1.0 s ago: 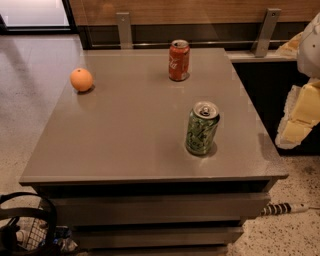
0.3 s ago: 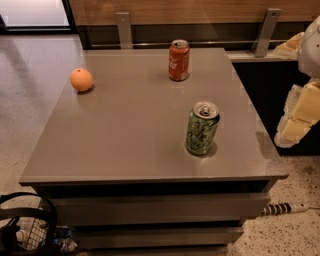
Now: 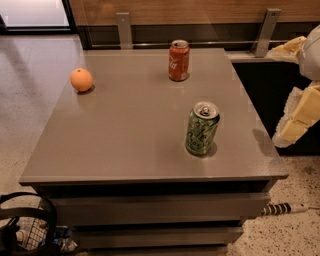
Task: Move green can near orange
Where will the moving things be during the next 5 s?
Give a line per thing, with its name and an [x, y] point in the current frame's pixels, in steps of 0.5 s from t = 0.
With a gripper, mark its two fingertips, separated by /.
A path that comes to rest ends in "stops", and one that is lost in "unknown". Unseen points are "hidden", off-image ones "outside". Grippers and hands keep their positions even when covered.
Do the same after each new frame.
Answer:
green can: [202, 129] [202, 129] [202, 129] [202, 129] [202, 129] [202, 129] [202, 129] [202, 128] [201, 128] [200, 129] [187, 122]
robot gripper: [276, 143]/[268, 55] [259, 150]/[252, 65] [241, 157]/[237, 80] [232, 159]/[230, 88] [226, 158]/[225, 89] [219, 158]/[218, 90] [210, 155]/[208, 95] [200, 148]/[201, 101] [194, 136]/[199, 107] [193, 138]/[198, 108] [180, 129]/[185, 103]

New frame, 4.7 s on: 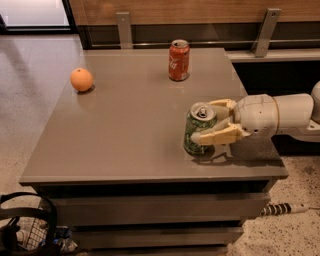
green can: [199, 129] [181, 118] [167, 104] [153, 88] [140, 72] [138, 67] [135, 63] [125, 63] [118, 63] [114, 67] [113, 69]
robot gripper: [193, 138]/[198, 108] [173, 124]/[179, 99] [157, 109]/[163, 86] [141, 92]/[148, 71] [126, 75]/[134, 56] [124, 70]/[132, 53] [122, 65]/[129, 49] [111, 64]/[118, 49] [105, 64]/[111, 51] [100, 67]/[108, 54] [100, 68]/[107, 56]

